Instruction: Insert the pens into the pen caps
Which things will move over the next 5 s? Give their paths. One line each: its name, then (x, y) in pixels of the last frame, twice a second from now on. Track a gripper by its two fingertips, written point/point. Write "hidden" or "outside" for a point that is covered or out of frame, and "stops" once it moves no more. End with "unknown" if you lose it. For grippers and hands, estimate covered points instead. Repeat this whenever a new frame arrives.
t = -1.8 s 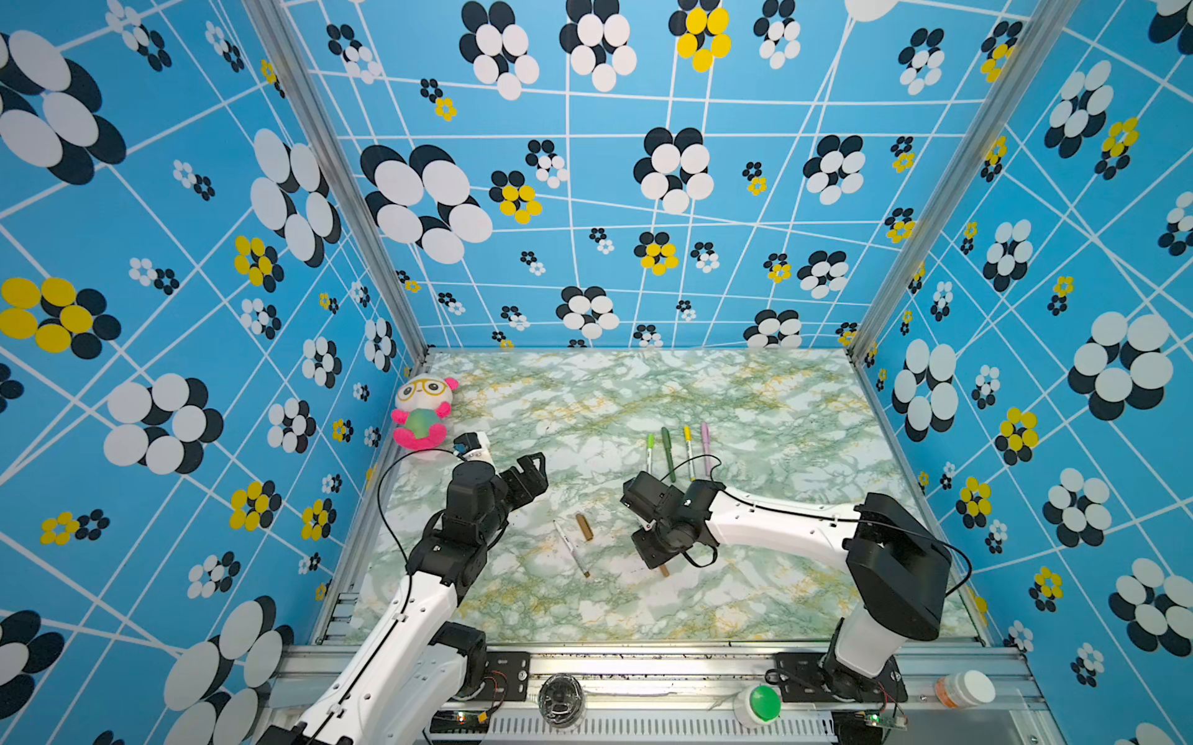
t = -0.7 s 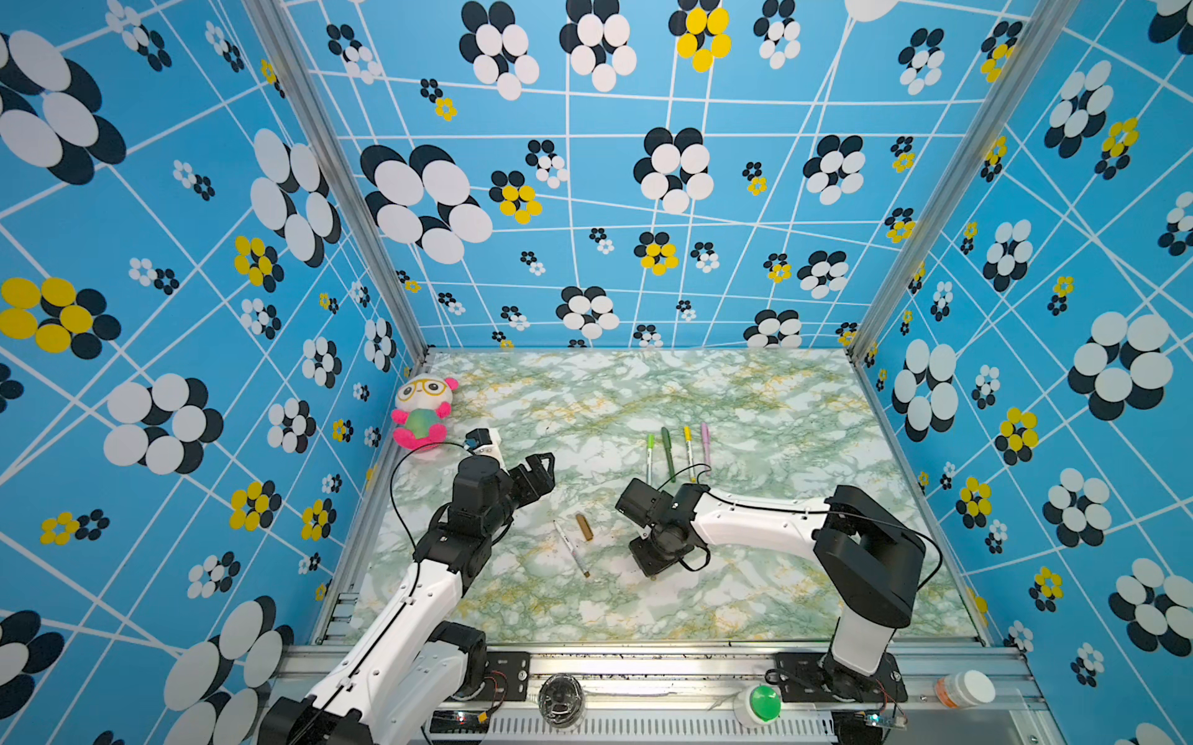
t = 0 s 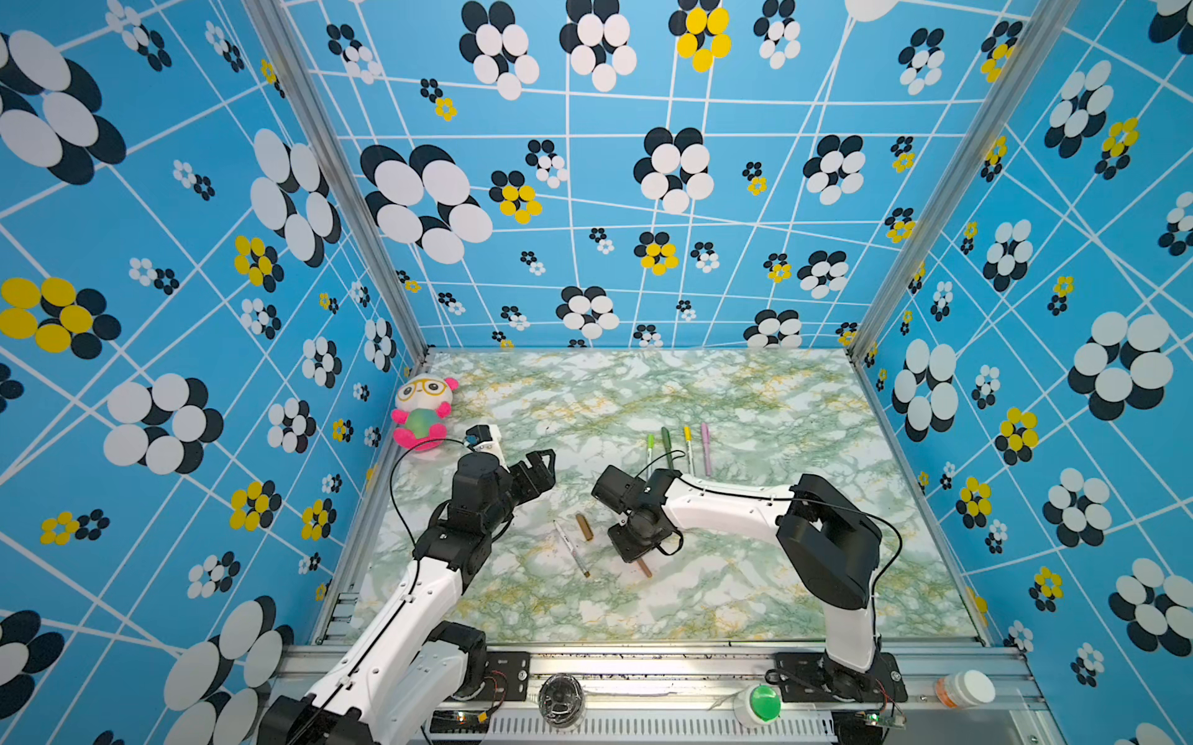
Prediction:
brown pen: (634, 553) (632, 532) (623, 456) (617, 422) (613, 422) (601, 418) (543, 419) (496, 431) (489, 443) (517, 441) (548, 439)
robot's left gripper: (519, 469)/(553, 454) (525, 448)/(561, 439) (573, 443)/(598, 442) (610, 443)/(627, 443) (622, 437)/(628, 437) (616, 435)/(620, 435) (554, 432)/(558, 431) (498, 452)/(504, 450) (495, 454)/(501, 451) (494, 454)/(500, 452) (520, 448)/(526, 446)
robot's right gripper: (629, 551)/(634, 547) (629, 518)/(633, 517) (622, 419)/(624, 420) (615, 416)/(618, 417) (613, 422)/(615, 423) (612, 422)/(618, 424) (595, 450)/(610, 446) (569, 531)/(584, 518) (576, 533)/(585, 524) (580, 530)/(584, 526) (592, 500)/(596, 497)

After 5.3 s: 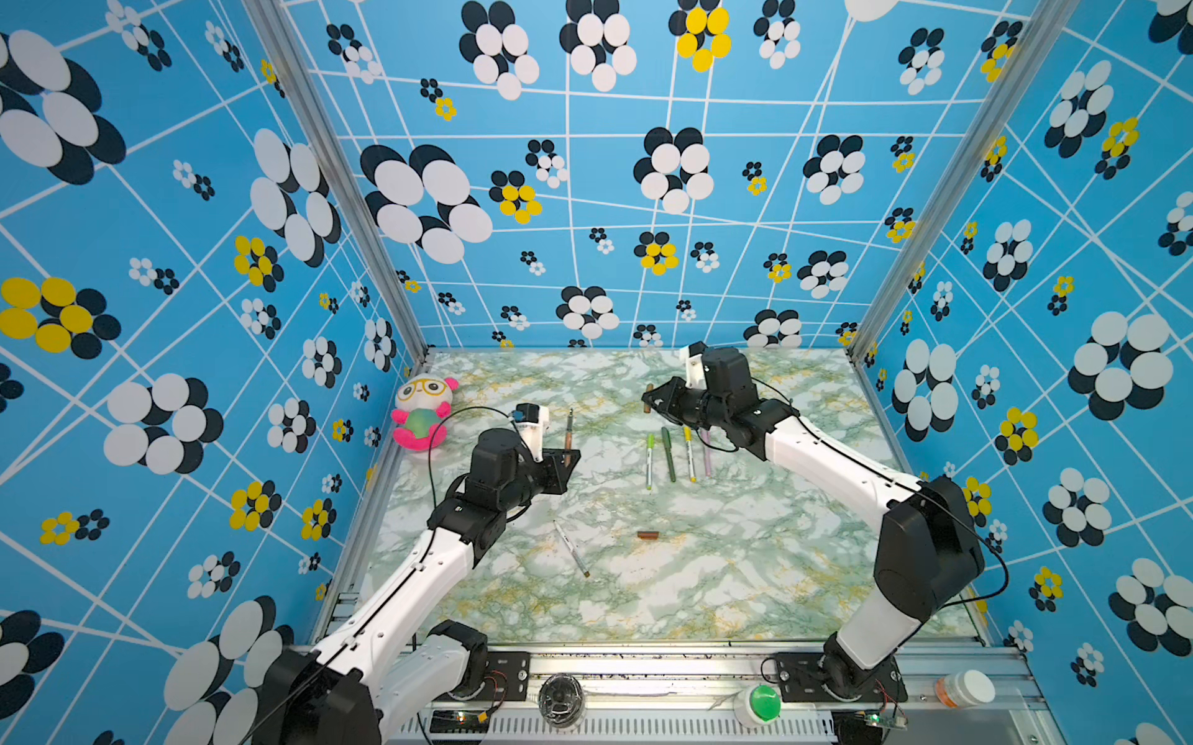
brown pen: (569, 438) (615, 449) stops
tan pen cap: (647, 399) (628, 399) (624, 400) (621, 402) (617, 403) (613, 404) (610, 412) stops
robot's left gripper: (576, 455)/(581, 455) (619, 468)/(623, 469) (620, 461)/(624, 462) stops
robot's right gripper: (643, 397)/(646, 399) (625, 395)/(627, 398) (621, 400)/(623, 402) (615, 403)/(618, 405) (609, 404)/(611, 406) (608, 408)/(610, 409) (604, 419)/(607, 420) (604, 422)/(607, 423) (607, 429)/(610, 430) stops

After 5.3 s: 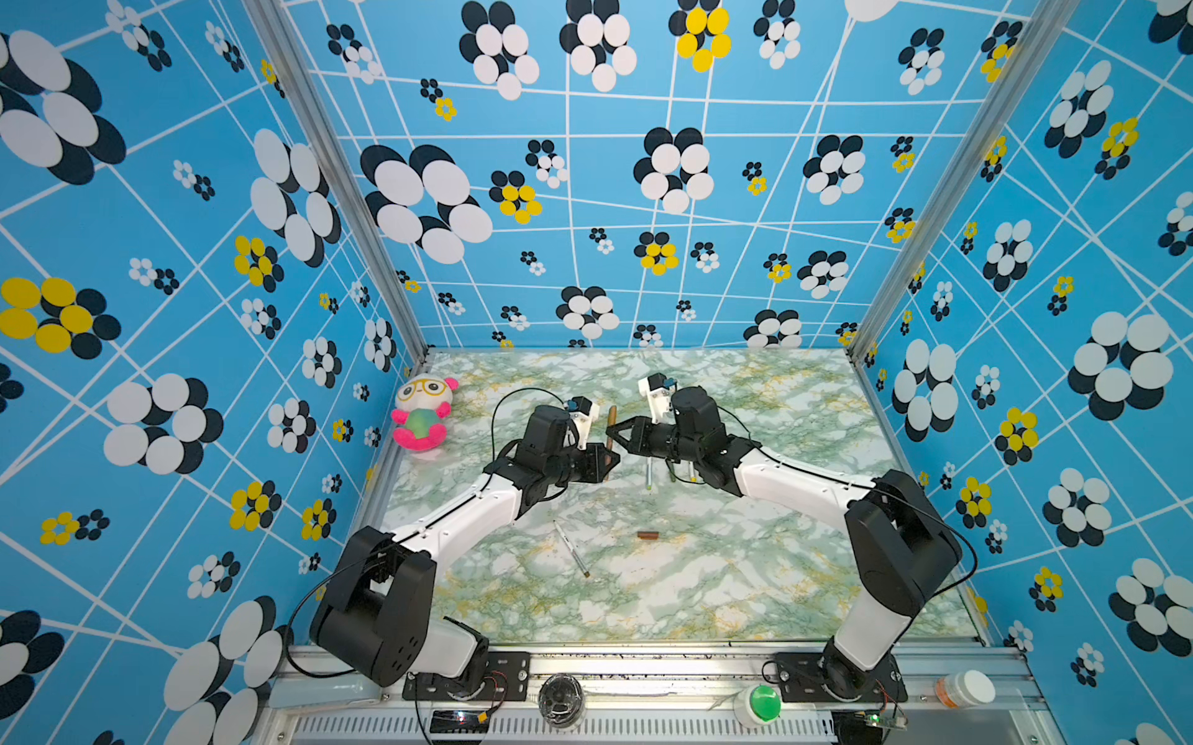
brown pen: (610, 441) (606, 424) (609, 425) (614, 427) (616, 427) (618, 439) (620, 460) (622, 468) stops
tan pen cap: (611, 417) (607, 399) (609, 399) (614, 402) (616, 401) (618, 414) (620, 436) (622, 447) stops
robot's left gripper: (614, 456)/(618, 456) (616, 434)/(620, 434) (615, 437)/(620, 437) (622, 443)/(626, 443) (622, 446)/(627, 445) (581, 467)/(611, 469) (549, 464)/(583, 463) (552, 466)/(585, 464) (554, 468)/(587, 465) (555, 469)/(588, 465) (537, 471)/(573, 465)
robot's right gripper: (606, 434)/(609, 434) (612, 411)/(620, 414) (620, 412)/(632, 415) (611, 429)/(620, 432) (611, 431)/(614, 431) (615, 427)/(618, 428) (618, 460)/(621, 460) (618, 460)/(622, 461) (621, 463)/(624, 464) (617, 462)/(627, 464) (610, 441)/(623, 442)

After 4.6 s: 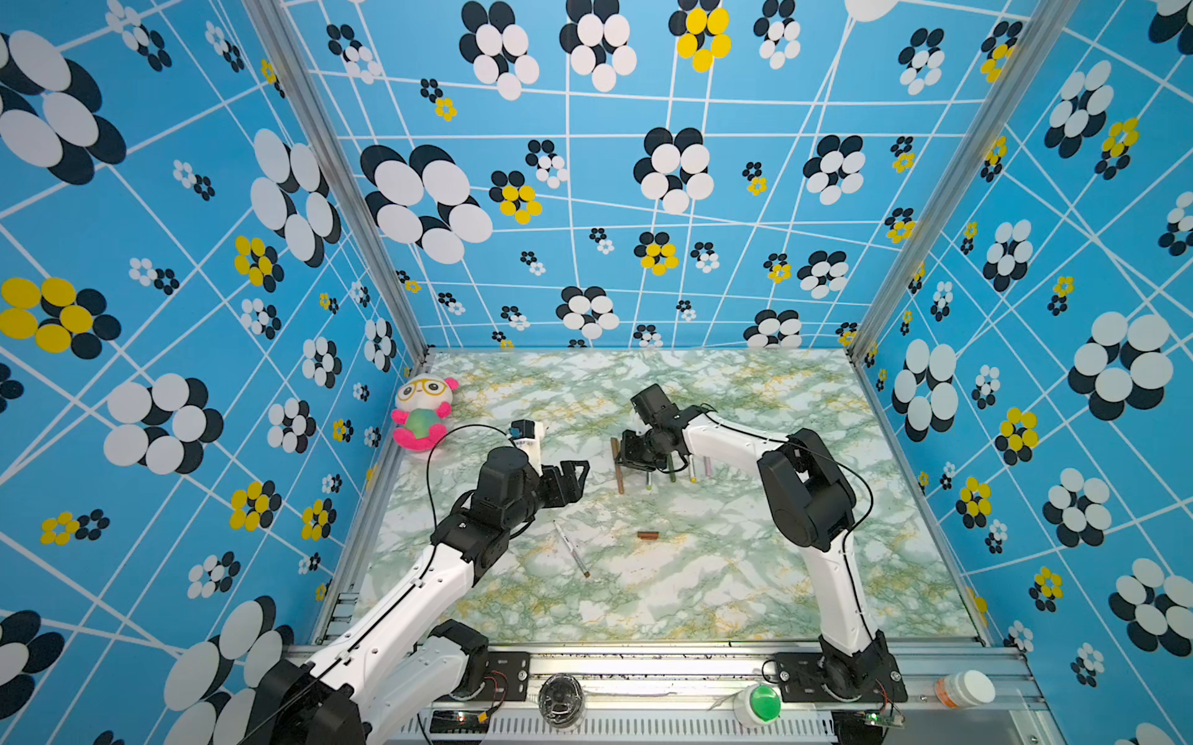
white pen: (572, 551) (572, 551) (572, 551) (572, 551) (585, 535) (607, 484) (612, 442) (607, 443) (604, 443) (602, 442) (580, 437)
robot's left gripper: (555, 469)/(588, 466) (516, 470)/(554, 461) (476, 488)/(515, 468) (473, 490)/(512, 468) (471, 492)/(511, 469) (515, 473)/(552, 462) (580, 463)/(609, 467) (596, 458)/(618, 458) (607, 451)/(616, 451) (608, 451)/(611, 451) (584, 449)/(588, 449)
robot's right gripper: (617, 461)/(627, 463) (594, 460)/(609, 457) (567, 548)/(583, 532) (567, 537)/(578, 525) (573, 531)/(575, 528) (601, 451)/(603, 450) (604, 425)/(606, 426) (598, 426)/(601, 426) (598, 429)/(600, 430) (599, 427)/(601, 427) (610, 445)/(624, 445)

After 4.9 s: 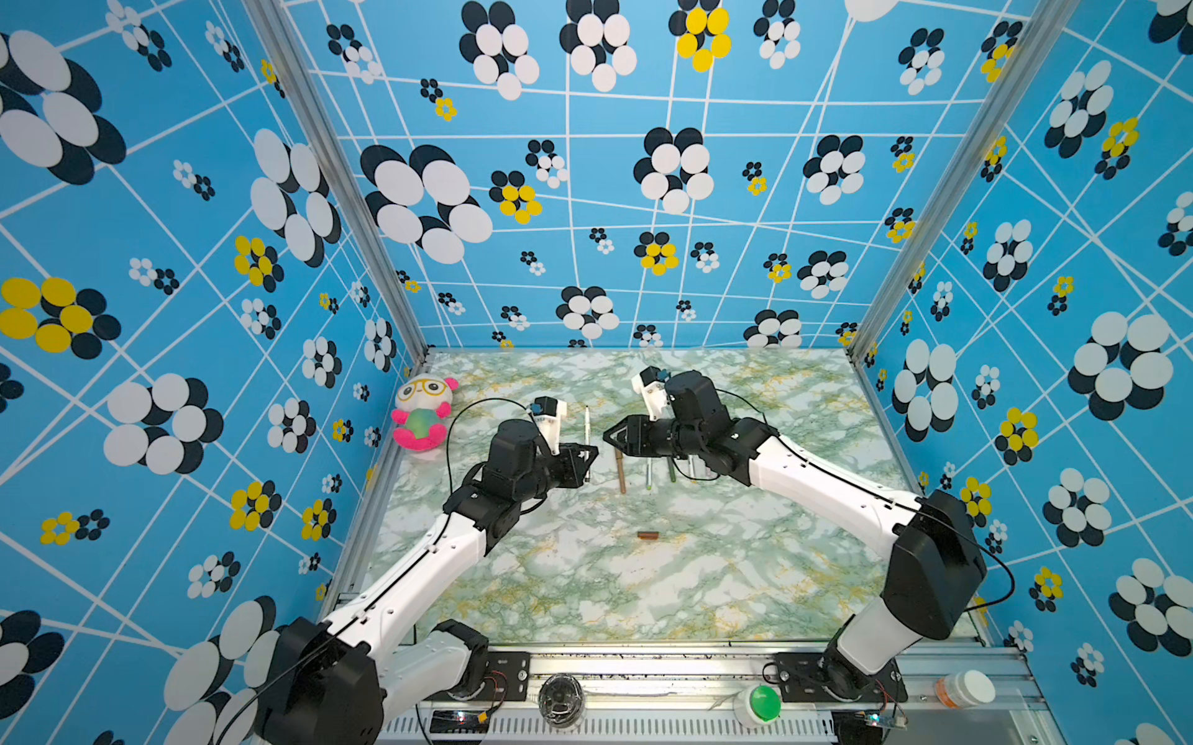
white pen: (587, 438) (540, 437) (537, 443) (536, 443) (535, 442) (535, 441) (535, 441) (535, 441) (535, 441) (547, 448) (600, 460)
robot's left gripper: (592, 451)/(596, 451) (546, 450)/(551, 449) (545, 457)/(550, 456) (545, 457)/(550, 456) (544, 457)/(549, 456) (542, 456)/(547, 455) (542, 456)/(547, 455) (542, 456)/(547, 455) (542, 456)/(547, 455) (548, 458)/(553, 457) (607, 474)/(612, 474)
robot's right gripper: (605, 437)/(618, 438) (620, 515)/(644, 514) (616, 550)/(643, 553) (628, 536)/(654, 542) (630, 530)/(650, 532) (640, 535)/(651, 532) (640, 534)/(653, 530) (640, 534)/(650, 531) (640, 533)/(646, 531) (642, 523)/(646, 522) (662, 451)/(666, 453)

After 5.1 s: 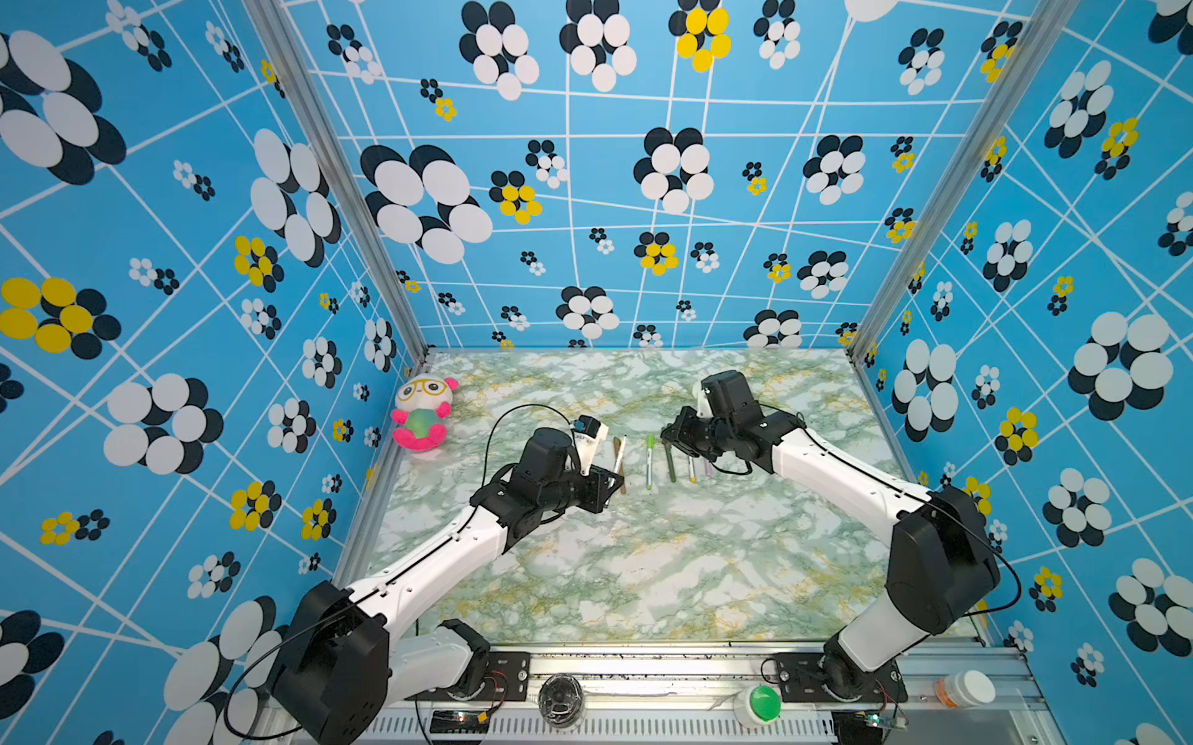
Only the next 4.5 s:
robot's right gripper: (662, 434)/(665, 436) (646, 421)/(649, 423) (639, 423)/(641, 426) (639, 420)/(641, 422) (635, 427)/(638, 429) (635, 430)/(637, 432) (633, 432)/(636, 434) (625, 438)/(628, 439) stops

